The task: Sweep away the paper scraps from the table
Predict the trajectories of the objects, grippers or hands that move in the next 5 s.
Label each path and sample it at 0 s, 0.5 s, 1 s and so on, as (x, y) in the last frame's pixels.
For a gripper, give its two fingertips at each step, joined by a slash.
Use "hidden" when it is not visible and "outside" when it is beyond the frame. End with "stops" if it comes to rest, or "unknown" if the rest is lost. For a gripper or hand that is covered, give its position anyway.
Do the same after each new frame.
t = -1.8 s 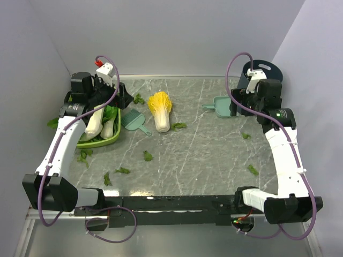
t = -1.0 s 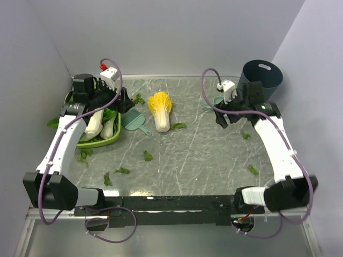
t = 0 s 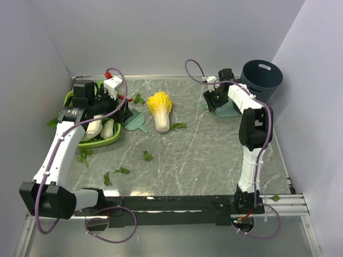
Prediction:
teal dustpan: (222, 107) (221, 107) (219, 115) (213, 133) (207, 149) stops
teal hand brush: (136, 122) (136, 122) (136, 122) (136, 122) (136, 122) (136, 122) (136, 122) (139, 127) (146, 135) stops
robot's left gripper: (119, 104)/(133, 114) (119, 105)/(133, 115) (120, 105)/(133, 115) (123, 108)/(135, 119) (129, 117)/(137, 132) (130, 111)/(135, 123) (133, 118)/(141, 126) (141, 132)/(148, 137) (141, 130)/(146, 138) (132, 131)/(131, 140) (137, 132)/(135, 139)
robot's right gripper: (210, 111)/(217, 107) (213, 112)/(217, 109) (215, 120)/(215, 120) (214, 144)/(214, 144) (217, 155)/(217, 137) (212, 138)/(222, 123) (211, 135)/(223, 121) (212, 133)/(223, 120) (211, 134)/(223, 120) (211, 135)/(223, 121) (212, 138)/(224, 124)

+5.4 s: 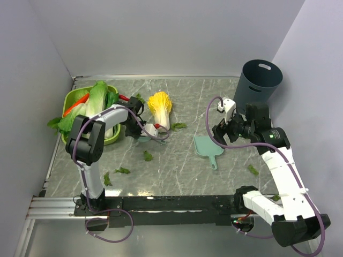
teal hand brush: (147, 135) (148, 137) (151, 137) (155, 133) (157, 133) (162, 133) (168, 127) (169, 123) (169, 121) stops
robot's left gripper: (136, 138)/(136, 138) (136, 135)/(136, 135) (143, 137)/(143, 137) (146, 130)/(146, 130) (146, 128)/(146, 128) (149, 114)/(152, 125) (157, 108)/(160, 121) (166, 116)/(166, 118) (164, 114)/(164, 114) stops
robot's right gripper: (212, 138)/(224, 124) (209, 138)/(220, 124) (193, 133)/(198, 117) (178, 134)/(179, 116) (173, 130)/(173, 126) (181, 136)/(181, 136) (186, 130)/(186, 129) (186, 127)/(186, 126) (190, 114)/(191, 108) (184, 116)/(184, 111) (182, 116)/(182, 114)

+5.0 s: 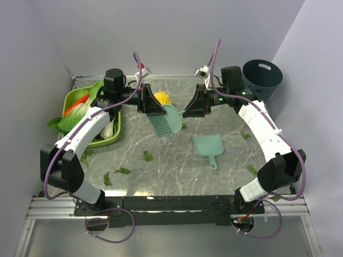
teal dustpan: (208, 149) (208, 149) (208, 149) (209, 149) (209, 149) (209, 149) (207, 150) (188, 156) (177, 164) stops
teal hand brush: (170, 119) (170, 119) (220, 101) (249, 100) (251, 108) hidden hidden hidden hidden hidden hidden
small green paper scrap: (276, 198) (276, 198) hidden (276, 198) (276, 198) hidden hidden hidden hidden hidden (258, 175)
robot's left gripper: (166, 112)/(166, 113) (166, 111)/(166, 114) (166, 113)/(174, 118) (186, 133)/(195, 136) (188, 143)/(198, 145) (189, 143)/(198, 145) (193, 147)/(196, 147) (185, 145)/(185, 145) (186, 138)/(193, 142) (189, 134)/(195, 138) (186, 130)/(194, 138)
robot's right gripper: (182, 116)/(182, 113) (181, 114)/(181, 114) (228, 101)/(229, 101) (254, 107)/(255, 107) (256, 115)/(257, 115) (265, 155)/(266, 154) (273, 170)/(274, 170) (272, 182)/(273, 182) (275, 185)/(276, 184) (265, 172)/(267, 172) (267, 160)/(268, 160)

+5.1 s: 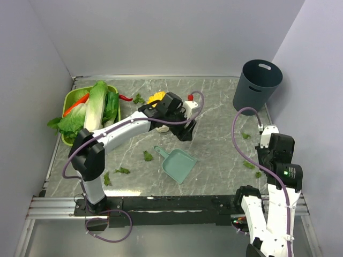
teal dustpan: (177, 164) (177, 164) (177, 164) (177, 164) (178, 163) (180, 158) (187, 155) (194, 154) (199, 154) stops
teal hand brush: hidden (253, 150) (251, 143) (258, 152) (255, 158) (247, 140) (258, 128) (241, 128) (219, 130) (221, 130) (230, 139)
green paper scrap: (246, 136) (246, 136) hidden (246, 136) (246, 136) hidden (246, 136) (230, 140) (212, 146) (204, 149) (200, 150)
green paper scrap: (249, 164) (249, 164) (249, 164) (249, 164) (242, 159) (229, 150) (228, 149) (227, 150) (226, 152) (226, 152) (220, 153)
small green paper scrap: (258, 175) (258, 175) (258, 175) (258, 174) (258, 174) (241, 145) (240, 141) (228, 146) (216, 152) (215, 153) (211, 153)
robot's left gripper: (185, 131)/(192, 140) (156, 147)/(151, 161) (165, 143)/(159, 155) (167, 144)/(161, 153) (165, 148)/(161, 154) (163, 149)/(162, 153) (168, 152)/(168, 155) (173, 150)/(173, 154) (181, 150)/(181, 154) (180, 150)/(181, 153) (178, 148)/(178, 152)
robot's right gripper: (266, 162)/(267, 162) (253, 150)/(254, 150) (251, 141)/(252, 141) (264, 153)/(265, 153) (258, 159)/(259, 159) (249, 136)/(249, 136) (262, 128)/(263, 127) (243, 125)/(244, 125) (218, 128)/(219, 128) (228, 124)/(229, 124) (234, 137)/(235, 137)

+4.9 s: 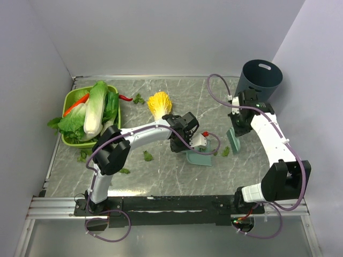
teal dustpan: (197, 153) (197, 154) (197, 151) (184, 135) (157, 112) (121, 106) (100, 101) (92, 97) (90, 90) (93, 87) (92, 83)
teal hand brush: (235, 139) (214, 139) (222, 132) (227, 121) (202, 122) (155, 148) (124, 152) (123, 158) (135, 163) (159, 157) (130, 155)
green paper scrap: (202, 149) (194, 153) (191, 154) (176, 136) (148, 121) (114, 114) (98, 110) (92, 103) (90, 97) (94, 93) (93, 89)
green paper scrap: (226, 152) (201, 158) (199, 157) (186, 143) (157, 120) (123, 115) (103, 109) (97, 105) (95, 100) (100, 96) (99, 93)
small green paper scrap: (215, 153) (195, 155) (191, 155) (177, 142) (149, 123) (118, 113) (99, 113) (93, 107) (92, 102) (95, 99) (93, 95)
green paper scrap: (148, 156) (148, 156) (148, 156) (148, 156) (148, 156) hidden (148, 156) (148, 156) (149, 155) (154, 151) (155, 151)
green paper scrap: (123, 171) (123, 171) (123, 171) (123, 171) (123, 171) (123, 171) (123, 171) (123, 171) hidden (155, 163) hidden
robot's left gripper: (178, 149)/(178, 152) (178, 149)/(178, 153) (178, 149)/(178, 152) (162, 137)/(163, 141) (131, 122)/(134, 126) (102, 125)/(106, 127) (86, 124)/(91, 126) (79, 120)/(84, 121) (77, 114)/(82, 115) (80, 110)/(86, 111) (80, 108)/(85, 109)
robot's right gripper: (237, 135)/(238, 135) (217, 137)/(218, 137) (228, 130)/(229, 130) (234, 120)/(235, 120) (209, 118)/(210, 117) (165, 141)/(165, 141) (132, 144)/(132, 144) (129, 151)/(130, 151) (142, 156)/(142, 156) (167, 151)/(168, 151) (134, 150)/(134, 149)

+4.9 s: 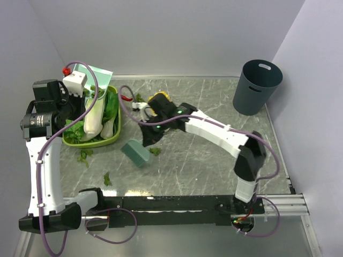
teal dustpan: (92, 83) (91, 83) (90, 79) (94, 78) (126, 100) (134, 135) (138, 151) (140, 153) (143, 153) (144, 155) (143, 158)
teal hand brush: (138, 152) (105, 166) (119, 169) (154, 154) (174, 148) (191, 143) (189, 137) (175, 140) (167, 138) (180, 125) (199, 111)
green paper scrap: (93, 89) (92, 89) (90, 85) (92, 86) (117, 108) (126, 142) (131, 157) (135, 159) (138, 161) (139, 162) (138, 165)
green paper scrap: (99, 93) (99, 92) (97, 88) (100, 89) (127, 110) (134, 145) (138, 160) (140, 160) (143, 161) (144, 163) (143, 166)
small green paper scrap: (93, 95) (93, 95) (91, 91) (94, 91) (121, 111) (129, 146) (133, 161) (136, 163) (139, 164) (140, 165) (139, 168)
green paper scrap: (155, 151) (155, 151) (155, 151) hidden (163, 146) (163, 146) (163, 146) (162, 146) (154, 149) (151, 152) (148, 156)
green paper scrap: hidden (139, 161) (139, 161) hidden (164, 153) (164, 152) (165, 152) (164, 153) (159, 156) (156, 160) (152, 165)
green paper scrap: (107, 179) (108, 179) (114, 180) (149, 165) (167, 159) stops
robot's left gripper: (80, 108)/(85, 109) (79, 108)/(84, 109) (76, 103)/(81, 104) (79, 103)/(84, 104) (105, 115)/(108, 118) (112, 144)/(114, 148) (115, 157)/(116, 161) (118, 157)/(119, 160) (123, 157)/(124, 161) (124, 157)/(126, 161) (122, 162)/(123, 165)
robot's right gripper: (144, 146)/(144, 145) (111, 157)/(112, 157) (121, 161)/(122, 161) (158, 146)/(159, 146) (181, 143)/(182, 143) (200, 140)/(201, 140) (194, 133)/(195, 132) (178, 137)/(179, 137) (166, 138)/(166, 137) (171, 133)/(172, 132) (201, 111)/(202, 110)

